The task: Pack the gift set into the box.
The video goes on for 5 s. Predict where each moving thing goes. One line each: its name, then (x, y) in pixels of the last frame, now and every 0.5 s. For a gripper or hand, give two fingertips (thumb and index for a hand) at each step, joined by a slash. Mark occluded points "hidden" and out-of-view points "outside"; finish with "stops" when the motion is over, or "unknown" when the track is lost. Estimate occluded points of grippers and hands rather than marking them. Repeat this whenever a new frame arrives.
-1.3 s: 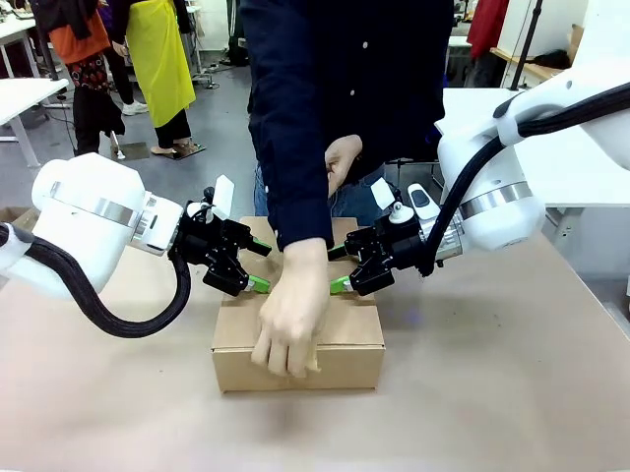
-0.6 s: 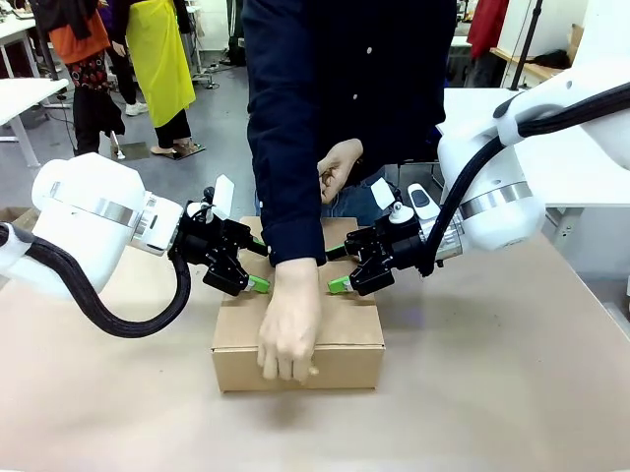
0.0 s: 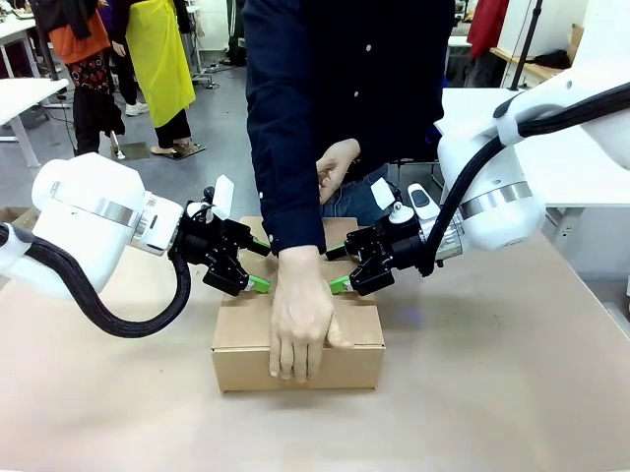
brown packing tape strip: (303, 273) (302, 274) (302, 275) (302, 276) (302, 280) (301, 286) (301, 289) stops
brown packing tape roll: hidden hidden hidden hidden hidden hidden hidden (365, 200) (376, 209) hidden hidden
hand on the left: (351, 345)/(313, 381) (344, 290)/(315, 344) (339, 251)/(314, 303) (339, 227)/(312, 274) (341, 228)/(312, 273) (341, 223)/(313, 261) (337, 200)/(315, 231) (322, 209)/(308, 230) (312, 215)/(303, 229) (293, 214)/(285, 230) outside
hand on the right: (309, 173)/(316, 185) (307, 177)/(316, 188) (305, 184)/(314, 193) (306, 178)/(313, 190) (308, 188)/(313, 201) (312, 204)/(317, 218) (315, 197)/(319, 212) (346, 196)/(356, 210) (370, 205)/(381, 220) (377, 212)/(387, 229) outside
robot's left gripper: (268, 288)/(271, 253) (268, 288)/(271, 253) (268, 288)/(271, 253) (268, 288)/(271, 253) (268, 288)/(271, 253) (268, 289)/(271, 253) (268, 288)/(271, 253) (268, 288)/(271, 253) (268, 288)/(271, 253) (268, 288)/(271, 253) (201, 222)/(214, 175)
robot's right gripper: (326, 259)/(328, 287) (326, 259)/(328, 287) (326, 260)/(328, 287) (326, 260)/(328, 287) (326, 260)/(328, 287) (326, 260)/(328, 287) (326, 260)/(328, 287) (326, 260)/(328, 287) (326, 260)/(328, 287) (326, 260)/(328, 287) (407, 186)/(418, 210)

